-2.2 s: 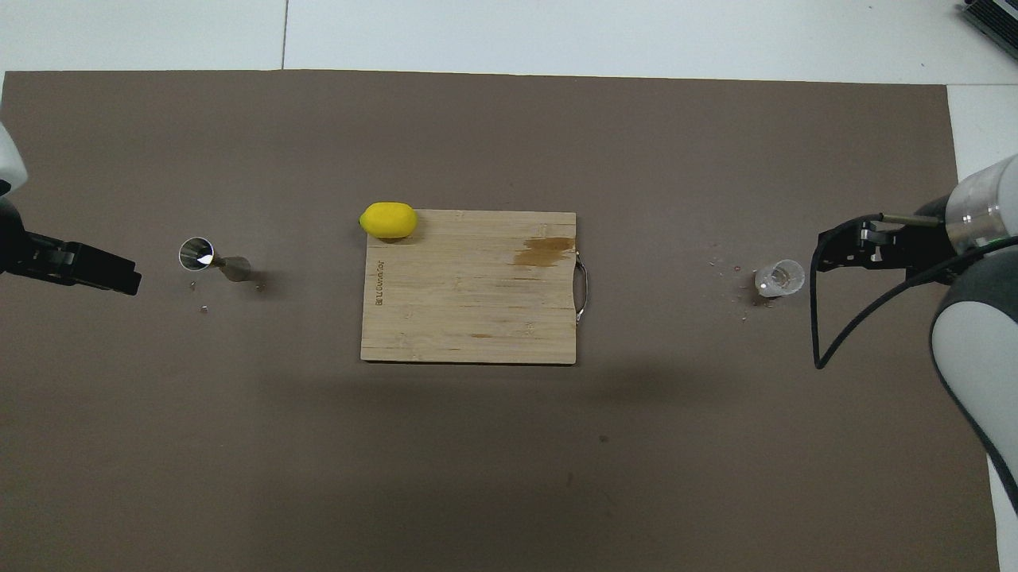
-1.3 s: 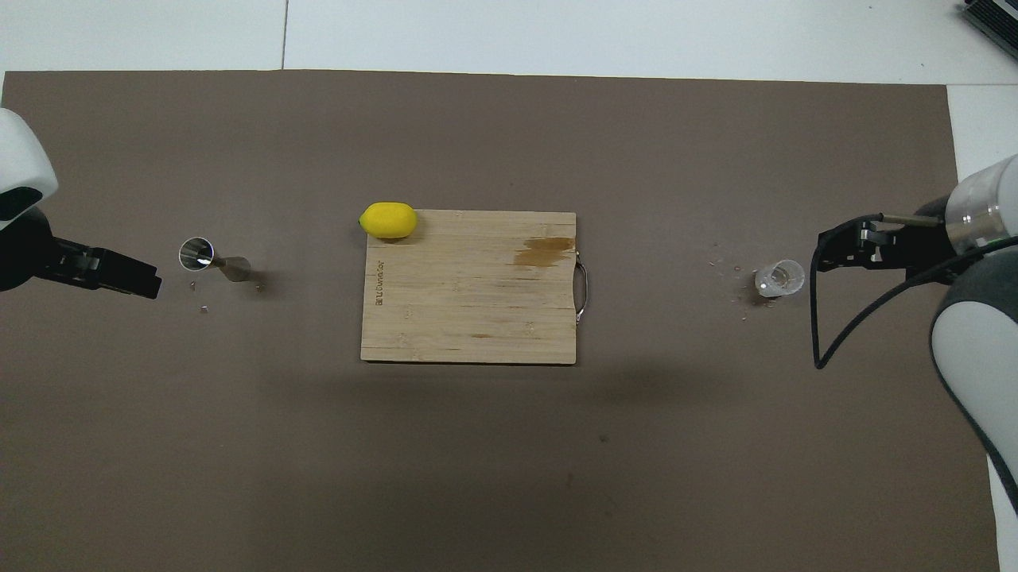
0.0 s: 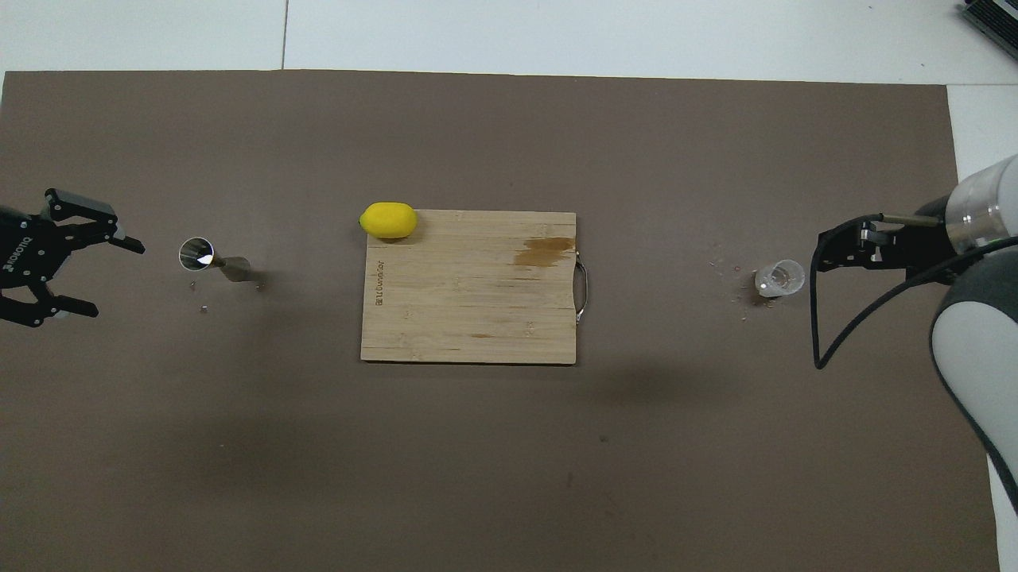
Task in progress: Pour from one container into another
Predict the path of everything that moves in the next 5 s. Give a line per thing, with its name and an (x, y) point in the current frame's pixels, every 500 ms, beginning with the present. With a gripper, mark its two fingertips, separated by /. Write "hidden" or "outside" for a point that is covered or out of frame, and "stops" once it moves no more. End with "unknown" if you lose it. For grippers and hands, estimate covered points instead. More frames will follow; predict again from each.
metal jigger: (215, 261) (215, 261) (215, 261) (215, 261) (215, 261) (215, 261) (218, 264) (245, 258) (340, 242) (461, 241) (519, 243)
robot's left gripper: (146, 237)/(119, 303) (147, 244)/(148, 310) (147, 235)/(166, 292) (173, 238)/(193, 291) (186, 237)/(206, 288) (191, 239)/(209, 283) (199, 246)/(211, 274) (222, 242)/(229, 272) (339, 219)/(343, 254) (481, 213)/(493, 246) (514, 221)/(531, 250)
robot's right gripper: (907, 275)/(824, 262) (915, 280)/(832, 265) (900, 288)/(828, 261) (883, 290)/(831, 241) (878, 300)/(845, 245) (852, 287)/(834, 237) (827, 293)/(813, 243) (807, 291)/(797, 242) (779, 303)/(769, 254) (776, 304)/(767, 255) (771, 292)/(766, 263)

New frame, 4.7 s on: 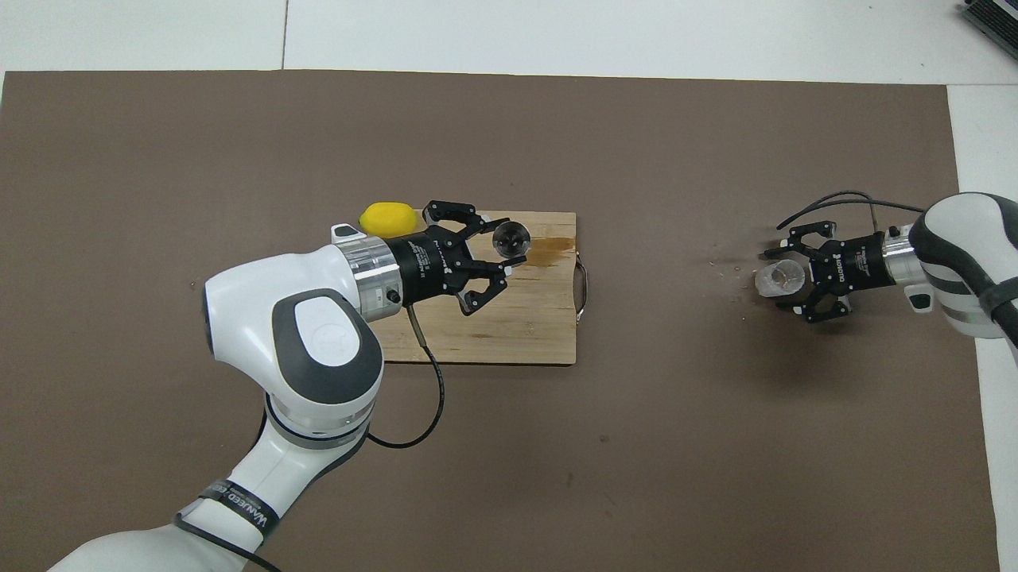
metal jigger: (511, 240) (524, 246) (536, 252) stops
small clear glass: (779, 280) (775, 274) (758, 261) (711, 240) (663, 226) (628, 219) (595, 221) (576, 230) (570, 238) (567, 243) hidden
robot's left gripper: (505, 220)/(519, 253) (517, 223)/(534, 251) (529, 235)/(546, 262) (532, 239)/(549, 266) (527, 229)/(559, 282) (533, 231)/(553, 296) (394, 251)/(379, 321) (294, 243)/(254, 303) (243, 240)/(181, 271) (179, 228)/(102, 230) (131, 262)/(44, 255)
robot's right gripper: (776, 303)/(767, 256) (771, 293)/(765, 265) (751, 277)/(748, 248) (705, 261)/(702, 231) (666, 248)/(665, 216) (629, 247)/(629, 215) (602, 246)/(601, 213) (595, 250)/(591, 217) (594, 255)/(587, 222) (594, 255)/(586, 223) (586, 256)/(576, 223)

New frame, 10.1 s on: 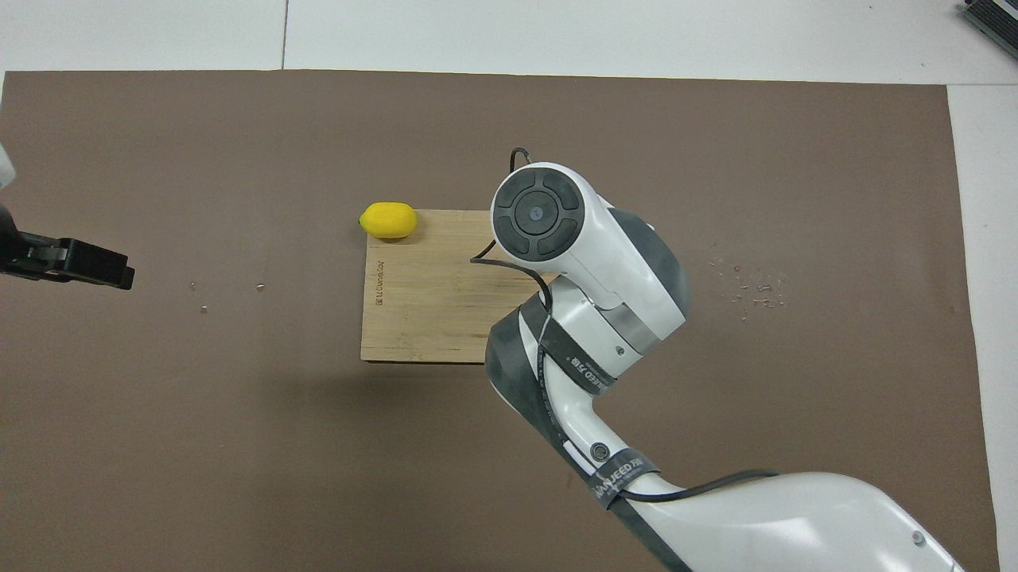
small clear glass: hidden hidden (630, 226) (685, 242) (728, 271) (764, 287) (784, 289) stops
robot's right gripper: (588, 248)/(575, 216) (605, 244)/(597, 211) (647, 243)/(640, 211) (688, 261)/(683, 231) (720, 287)/(714, 258) (759, 303)/(752, 275) (782, 307)/(777, 277) (816, 313)/(806, 257) (836, 333)/(798, 285) (830, 315)/(772, 290) (843, 277)/(772, 260)

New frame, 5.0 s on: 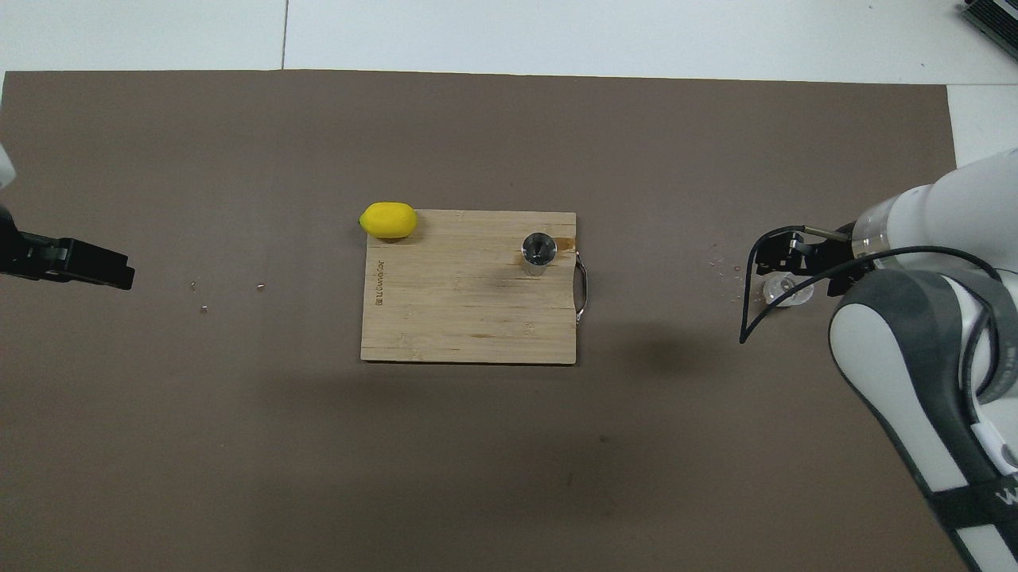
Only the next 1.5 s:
robot's right gripper: (840, 279)/(770, 261) (921, 253)/(831, 235) (912, 261)/(826, 245) (910, 265)/(824, 255)

